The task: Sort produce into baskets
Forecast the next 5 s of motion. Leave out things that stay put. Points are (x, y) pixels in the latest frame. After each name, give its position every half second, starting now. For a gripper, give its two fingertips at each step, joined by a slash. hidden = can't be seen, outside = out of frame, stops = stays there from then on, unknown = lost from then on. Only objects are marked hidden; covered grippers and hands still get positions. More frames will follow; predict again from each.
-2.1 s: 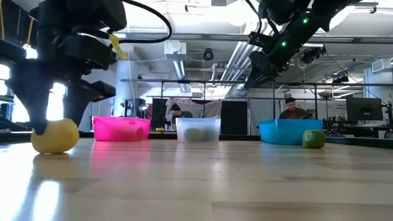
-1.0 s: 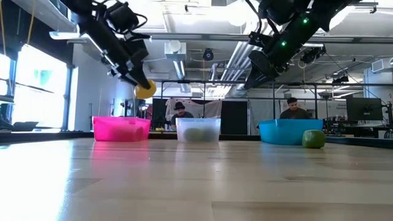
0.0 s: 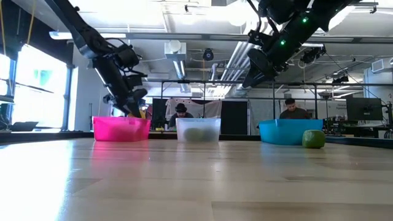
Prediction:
robot's left gripper: (135, 117)/(138, 117) (135, 116)/(143, 116) (146, 112)/(149, 112) (161, 82)/(161, 82) (163, 74)/(163, 74) (161, 73)/(161, 73) (161, 75)/(161, 75) (161, 77)/(161, 77) (157, 76)/(157, 76) stops
robot's right gripper: (244, 87)/(250, 86) (244, 87)/(250, 86) (243, 86)/(250, 85) (240, 81)/(240, 81) (223, 91)/(223, 91) (233, 88)/(233, 88) (257, 85)/(257, 86) (287, 87)/(288, 89) (306, 98)/(311, 102) (307, 112)/(318, 113) (304, 134)/(317, 132)

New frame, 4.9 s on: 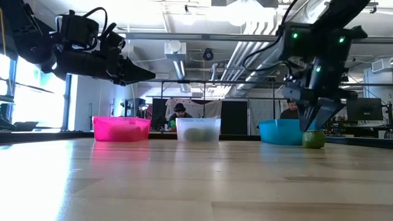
green lime: (313, 139) (317, 139) (252, 110) (204, 99) (200, 117) hidden hidden hidden hidden hidden hidden
robot's right gripper: (305, 131)/(318, 130) (308, 143)/(320, 141) (247, 118)/(252, 120) (198, 97)/(202, 99) (192, 117)/(197, 118) (189, 118)/(199, 120) (188, 103)/(188, 103) (230, 90)/(230, 90) (322, 102)/(322, 102) outside outside

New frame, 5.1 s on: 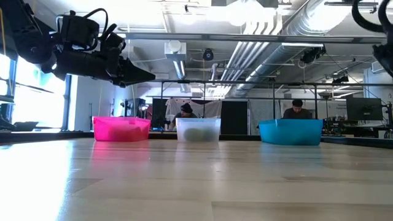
orange half: hidden hidden hidden hidden (199, 54) (198, 52) (197, 51) (179, 58) (135, 93) hidden hidden
robot's left gripper: (156, 78)/(156, 78) (156, 78)/(156, 78) (156, 65)/(156, 65) (169, 48)/(165, 42) (187, 41)/(183, 28) (199, 41)/(196, 31) (200, 41)/(198, 36) (184, 44)/(185, 41) (132, 90)/(138, 90) (130, 119)/(135, 118) (131, 113)/(140, 112)
robot's right gripper: outside outside (339, 127)/(335, 135) (201, 70)/(205, 74) (193, 59)/(196, 63) (192, 55)/(195, 60) (191, 55)/(195, 61) (196, 68)/(204, 73) (197, 72)/(206, 76) stops

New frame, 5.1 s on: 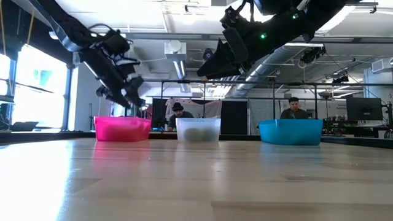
white garlic bulb: hidden hidden hidden hidden hidden hidden (12, 102) (106, 60) (160, 35) (191, 40) (215, 54)
robot's left gripper: (130, 108)/(141, 107) (147, 80)/(148, 77) (99, 43)/(99, 43) outside outside outside outside (117, 68)/(117, 68) (176, 45)/(176, 45) (179, 45)/(179, 45) (180, 49)/(180, 46)
robot's right gripper: (199, 74)/(207, 78) (202, 79)/(209, 82) (205, 82)/(207, 83) (197, 65)/(197, 66) (202, 61)/(202, 61) (199, 55)/(199, 55) (198, 49)/(198, 49) (198, 33)/(198, 33) (186, 22)/(190, 29) (167, 18)/(177, 34) (173, 25)/(179, 34)

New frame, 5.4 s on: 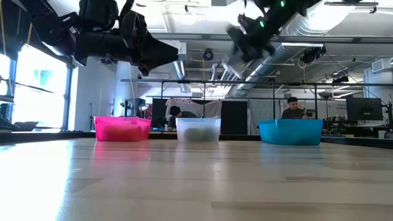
white garlic bulb: (235, 65) (266, 97) (285, 117) hidden hidden hidden hidden hidden hidden hidden hidden
robot's left gripper: (179, 57)/(179, 51) (178, 56)/(178, 56) (177, 59)/(177, 59) (165, 60)/(165, 60) (158, 57)/(158, 57) (147, 55)/(147, 55) (133, 52)/(133, 52) (127, 55)/(127, 55) (112, 55)/(112, 55) (105, 60)/(105, 60) (107, 67)/(107, 67)
robot's right gripper: (224, 60)/(231, 62) (265, 110)/(274, 109) (278, 122)/(288, 122) (281, 123)/(297, 121) (286, 118)/(289, 118) (286, 125)/(287, 125) (273, 100)/(273, 100) (276, 91)/(276, 91) (289, 81)/(289, 81) (301, 65)/(301, 65) (299, 68)/(299, 68)

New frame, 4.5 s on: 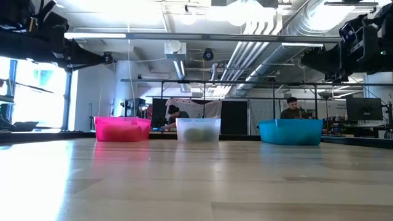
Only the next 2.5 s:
robot's left gripper: (105, 60)/(105, 60) (107, 67)/(107, 67) (108, 71)/(108, 71) stops

